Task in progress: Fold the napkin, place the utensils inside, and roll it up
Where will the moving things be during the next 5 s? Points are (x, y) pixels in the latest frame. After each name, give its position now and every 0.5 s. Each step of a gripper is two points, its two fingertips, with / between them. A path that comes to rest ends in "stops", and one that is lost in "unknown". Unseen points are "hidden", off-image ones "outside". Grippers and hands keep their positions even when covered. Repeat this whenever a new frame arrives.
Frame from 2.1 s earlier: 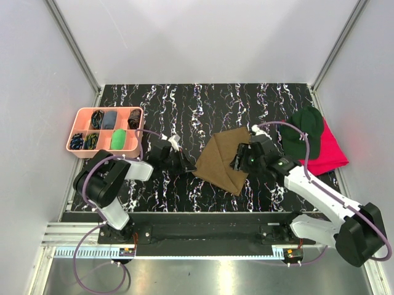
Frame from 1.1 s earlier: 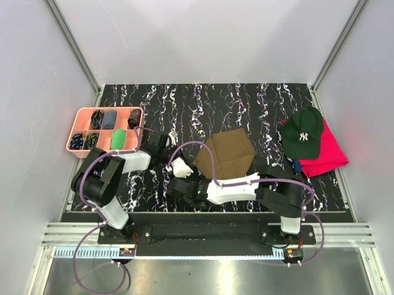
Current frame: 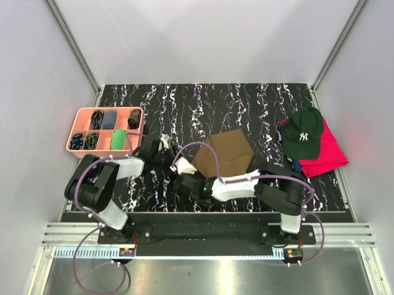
brown cloth napkin: (223, 161) (221, 164) (220, 167) (219, 170) stops
robot's left gripper: (184, 172)/(192, 166) (172, 168)/(182, 165) (179, 167)/(188, 169) (181, 169)/(190, 172) (184, 173)/(192, 177) (188, 173)/(191, 175) (189, 175)/(189, 175) (191, 174)/(191, 174) (192, 175)/(192, 175) (192, 175)/(192, 175) (185, 172)/(193, 173)
robot's right gripper: (200, 179)/(200, 179) (196, 182)/(196, 182) (193, 185)/(193, 185) (194, 184)/(194, 184) (195, 184)/(195, 184) (196, 184)/(196, 184) (196, 182)/(198, 182) (201, 181)/(211, 175) (203, 198)/(214, 187) (207, 191)/(208, 190) (204, 194)/(204, 194)

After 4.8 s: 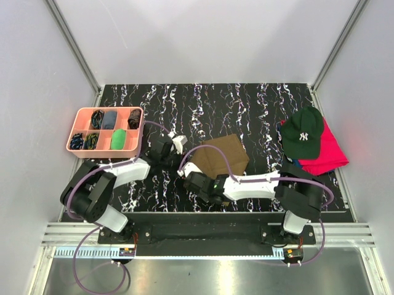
robot's left gripper: (190, 173)/(194, 174) (176, 174)/(188, 176) (174, 178)/(186, 181) (175, 177)/(187, 180) (179, 172)/(188, 175) (181, 168)/(189, 171) (186, 170)/(189, 170) (188, 171)/(188, 171) stops
robot's right gripper: (206, 191)/(206, 191) (203, 197)/(203, 197) (203, 193)/(203, 193) (205, 188)/(205, 188) (205, 189)/(205, 189) (205, 189)/(205, 189) (205, 189)/(205, 189) (204, 183)/(208, 183) (207, 180)/(219, 174) (211, 198)/(223, 191) (217, 202)/(221, 199)

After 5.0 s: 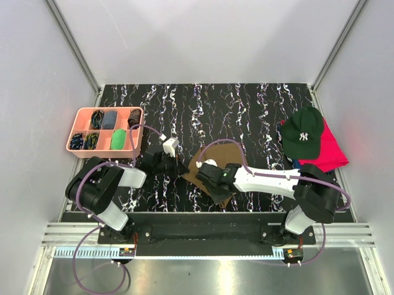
robot's right gripper: (217, 202)/(221, 199) (218, 202)/(220, 202) (219, 205)/(222, 204) (208, 195)/(217, 192) (209, 208)/(218, 204) (217, 208)/(226, 205) (217, 206)/(226, 203) (199, 189)/(207, 183) (198, 188)/(205, 181) (199, 189)/(205, 182) (202, 186)/(204, 184)

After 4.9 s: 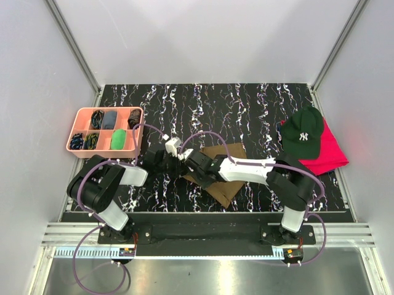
brown cloth napkin: (217, 173) (214, 183) (213, 189) (214, 188) (215, 187) (215, 186) (214, 185) (214, 184) (213, 184) (210, 186) (210, 187)
robot's left gripper: (191, 171)/(192, 172) (181, 171)/(189, 173) (175, 181)/(184, 183) (180, 183)/(187, 185) (185, 185)/(186, 185) (186, 185)/(186, 185) (187, 183)/(187, 183) (187, 183)/(187, 183) (187, 183)/(187, 183) (177, 176)/(185, 176) (173, 184)/(181, 184)
robot's right gripper: (202, 186)/(204, 183) (196, 198)/(197, 197) (198, 201)/(198, 201) (200, 200)/(200, 200) (201, 199)/(201, 199) (198, 189)/(202, 189) (191, 190)/(199, 183) (197, 202)/(205, 192) (200, 198)/(202, 194) (192, 202)/(194, 200) (194, 202)/(195, 201)

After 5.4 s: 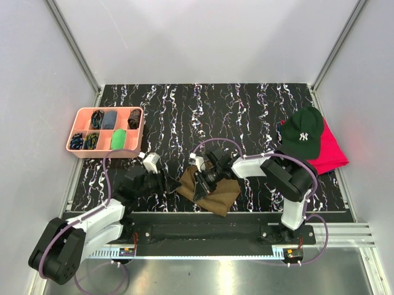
brown cloth napkin: (211, 187) (211, 187) (212, 182) stops
robot's left gripper: (174, 183)/(181, 184) (179, 184)/(183, 185) (184, 181)/(184, 181) (186, 178)/(186, 178) stops
robot's right gripper: (196, 201)/(197, 200) (196, 200)/(197, 200) (194, 197)/(200, 195) (203, 190)/(215, 184) (213, 205)/(228, 200) (213, 203)/(229, 197) (215, 206)/(230, 200) (215, 206)/(230, 200) (212, 205)/(228, 197) (216, 204)/(228, 200) (214, 203)/(225, 202)

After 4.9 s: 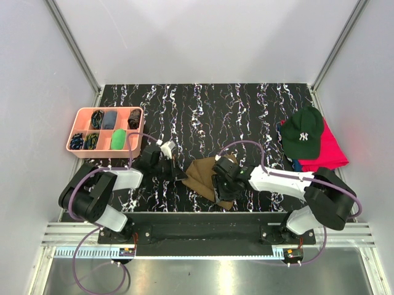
brown cloth napkin: (214, 180) (215, 180) (216, 180) (216, 181) (213, 185) (208, 190) (208, 189) (209, 186) (208, 184) stops
robot's left gripper: (188, 177)/(188, 177) (189, 176)/(189, 176) (189, 176)/(189, 176) (187, 176)/(189, 176) (175, 179)/(185, 178) (178, 181)/(185, 181) (181, 182)/(185, 182) (182, 184)/(182, 184) (181, 184)/(181, 184) (182, 184)/(182, 184) (177, 183)/(184, 182)
robot's right gripper: (216, 203)/(226, 201) (209, 193)/(224, 189) (199, 193)/(210, 184) (200, 192)/(204, 188) (195, 196)/(197, 194) (193, 201)/(195, 199) (195, 200)/(196, 199) (196, 193)/(203, 188) (190, 201)/(198, 188) (195, 202)/(202, 190) (195, 198)/(198, 194)

